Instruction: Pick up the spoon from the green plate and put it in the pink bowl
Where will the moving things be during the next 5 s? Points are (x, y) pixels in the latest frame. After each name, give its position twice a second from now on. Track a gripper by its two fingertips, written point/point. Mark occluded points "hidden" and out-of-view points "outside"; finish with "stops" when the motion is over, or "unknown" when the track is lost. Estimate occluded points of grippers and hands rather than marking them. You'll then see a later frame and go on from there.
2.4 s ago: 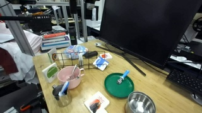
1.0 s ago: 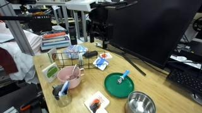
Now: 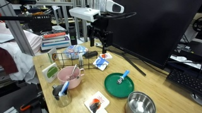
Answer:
gripper: (104, 53)/(93, 47) (112, 62)/(101, 56) (119, 67)/(108, 61) (121, 67)/(110, 62) (123, 71)/(112, 66) (128, 72)/(117, 67) (136, 74)/(125, 69) (137, 75)/(127, 70) (138, 75)/(128, 69) (138, 74)/(128, 68) (134, 76)/(124, 70)

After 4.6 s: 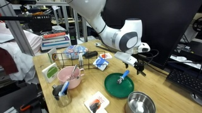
metal spoon with blue handle: (123, 77) (123, 77) (123, 77) (123, 77) (124, 77) (120, 72) (110, 66) (101, 60) (95, 60) (90, 60) (86, 60)
gripper: (138, 74)/(127, 68) (133, 77)/(123, 71) (132, 77)/(123, 72) (129, 76)/(126, 74) (130, 76)/(127, 74) (131, 70)/(128, 69) (124, 63)/(121, 61) (111, 56)/(108, 54) (101, 57)/(98, 55) (101, 57)/(98, 55) (95, 55)/(93, 54)

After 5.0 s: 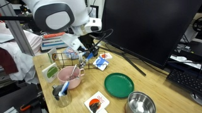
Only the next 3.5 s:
metal spoon with blue handle: (86, 60) (76, 62) (75, 61) (74, 67) (75, 71) (76, 73) (75, 73) (73, 73)
gripper: (95, 55)/(93, 54) (85, 56)/(82, 54) (84, 57)/(82, 55) (83, 63)/(81, 61) (84, 67)/(83, 64) (86, 69)/(84, 66) (83, 66)/(81, 64) (81, 67)/(77, 63)

